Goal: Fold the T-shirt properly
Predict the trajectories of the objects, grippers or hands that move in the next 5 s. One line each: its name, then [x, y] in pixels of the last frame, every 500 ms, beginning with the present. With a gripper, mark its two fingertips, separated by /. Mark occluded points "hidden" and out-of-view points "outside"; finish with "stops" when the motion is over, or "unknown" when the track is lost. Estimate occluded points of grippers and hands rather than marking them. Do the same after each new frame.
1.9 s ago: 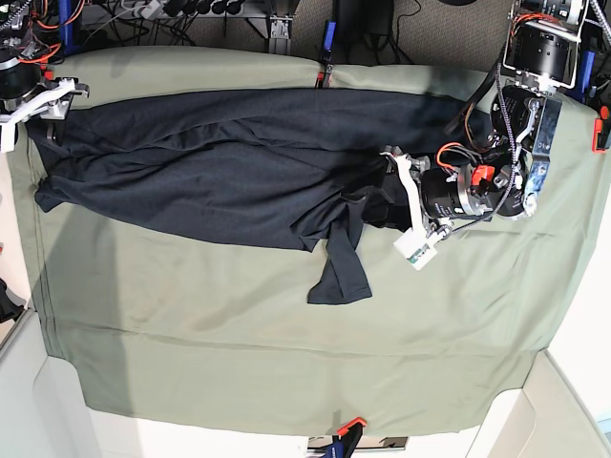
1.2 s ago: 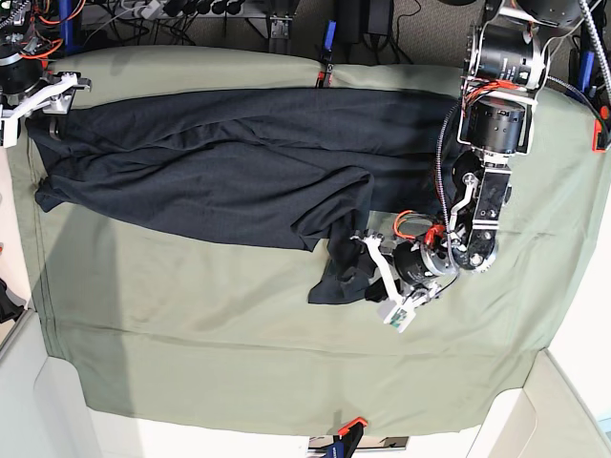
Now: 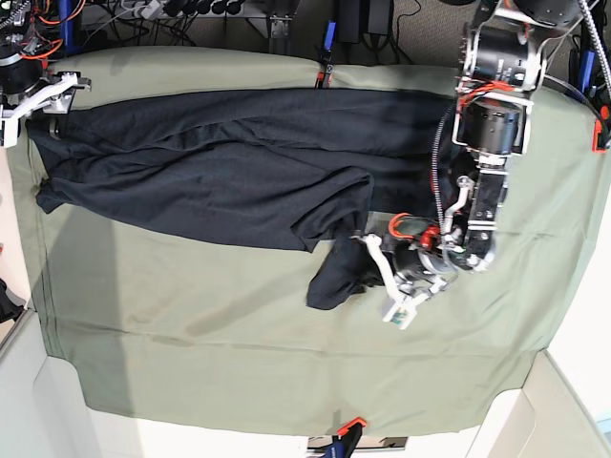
black T-shirt: [254, 166] [256, 163] [267, 154] stops
robot's left gripper: [354, 280]/[353, 279] [394, 230]/[393, 229] [491, 190]/[489, 189] [482, 164]/[469, 152] [521, 189]/[493, 178] [516, 190]/[503, 192] [513, 178]/[501, 179] [497, 185]/[481, 179] [435, 171]/[435, 171] [451, 155]/[451, 154] [452, 151]/[443, 145]

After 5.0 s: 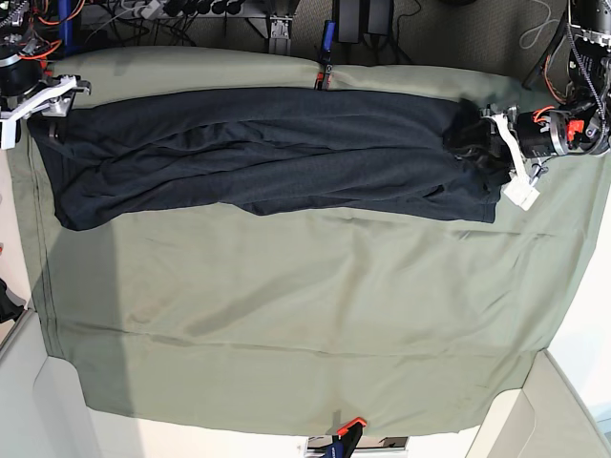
black T-shirt: [265, 155] [267, 155] [267, 155] [265, 155] [263, 155] [261, 155] [287, 161] [298, 166] [269, 163] [248, 160] [246, 158]
robot's left gripper: [452, 151]/[443, 145] [521, 204]/[502, 195] [523, 173]/[502, 172] [488, 178]/[466, 174] [462, 173]/[439, 165] [443, 168]/[439, 167] [479, 199]/[475, 196] [521, 226]/[517, 223] [427, 211]/[422, 205] [325, 169]/[321, 163] [274, 165]/[256, 127]
robot's right gripper: [47, 145]/[9, 142] [47, 145]/[9, 142] [48, 146]/[10, 143] [48, 145]/[11, 142] [48, 145]/[11, 142] [48, 146]/[10, 142] [48, 146]/[10, 142] [50, 146]/[13, 143] [51, 146]/[13, 143] [51, 145]/[13, 142] [50, 164]/[12, 160]

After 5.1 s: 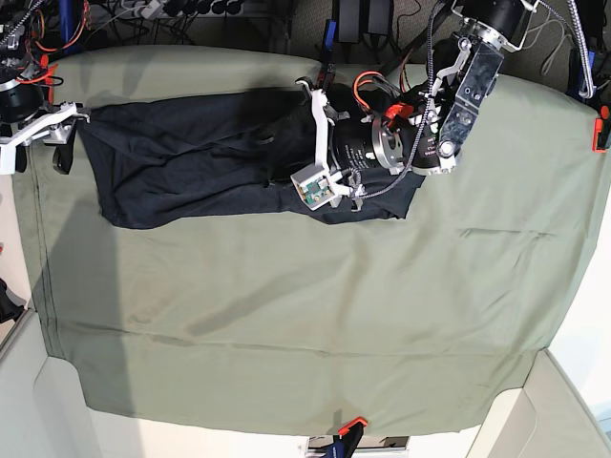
black T-shirt: [246, 157] [247, 156] [249, 156] [256, 156] [205, 161] [246, 160] [269, 157] stops
robot's left gripper: [268, 171]/[250, 132] [266, 156]/[250, 119] [312, 204]/[289, 171] [350, 218]/[327, 186] [411, 225]/[386, 198] [433, 200]/[409, 179] [435, 203]/[411, 182] [435, 202]/[411, 181] [441, 204]/[417, 182] stops
robot's right gripper: [51, 172]/[14, 168] [72, 181]/[41, 175] [132, 174]/[100, 175] [105, 180]/[104, 180] [33, 207]/[32, 207] [181, 207]/[180, 208] [329, 168]/[328, 169] [393, 166]/[364, 188] [288, 219]/[287, 219] [219, 203]/[219, 204] [338, 152]/[338, 152]

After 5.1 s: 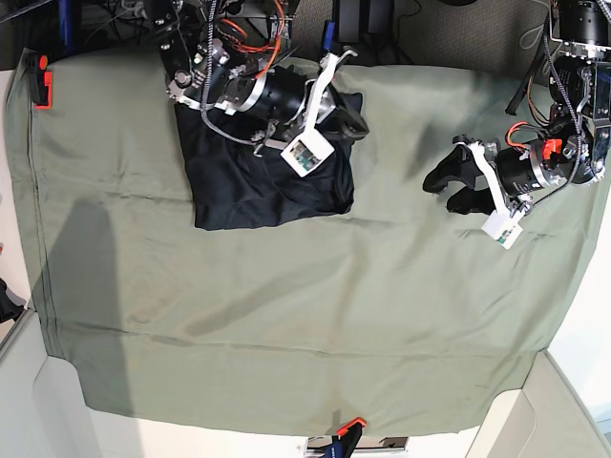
black T-shirt: [272, 156] [272, 156] [271, 157] [269, 157] [276, 162] [289, 170] [291, 172] [291, 172] [290, 176] stops
robot's left gripper: [441, 203]/[418, 182] [401, 177]/[400, 176] [331, 75]/[330, 73] [340, 106]/[340, 105] [367, 193]/[367, 192] [363, 252]/[363, 251] [390, 167]/[389, 166] [364, 153]/[363, 152] [370, 216]/[369, 215] [385, 233]/[384, 231] [390, 150]/[389, 149]
robot's right gripper: [357, 140]/[357, 141] [305, 199]/[305, 199] [160, 246]/[160, 246] [169, 246]/[169, 246] [170, 243]/[170, 243] [169, 240]/[169, 240] [156, 240]/[156, 240] [158, 237]/[158, 237] [164, 240]/[164, 240] stops

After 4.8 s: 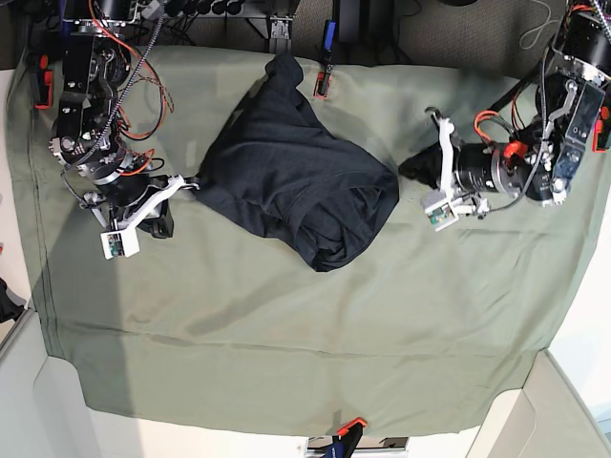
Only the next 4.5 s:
black T-shirt: [295, 177] [292, 177] [274, 181] [264, 191] [266, 191] [278, 188] [291, 184] stops
robot's left gripper: [395, 169]/[394, 168] [371, 167]/[370, 166] [333, 215]/[333, 214] [300, 246]/[299, 245] [372, 209]/[371, 208] [424, 145]/[423, 144] [461, 124]/[460, 123] [458, 58]/[457, 57] outside outside
robot's right gripper: [161, 237]/[161, 237] [172, 265]/[172, 265] [212, 252]/[212, 252] [206, 245]/[206, 245] [191, 207]/[191, 207] [239, 177]/[239, 177] [209, 174]/[209, 174] [115, 120]/[115, 120] outside outside

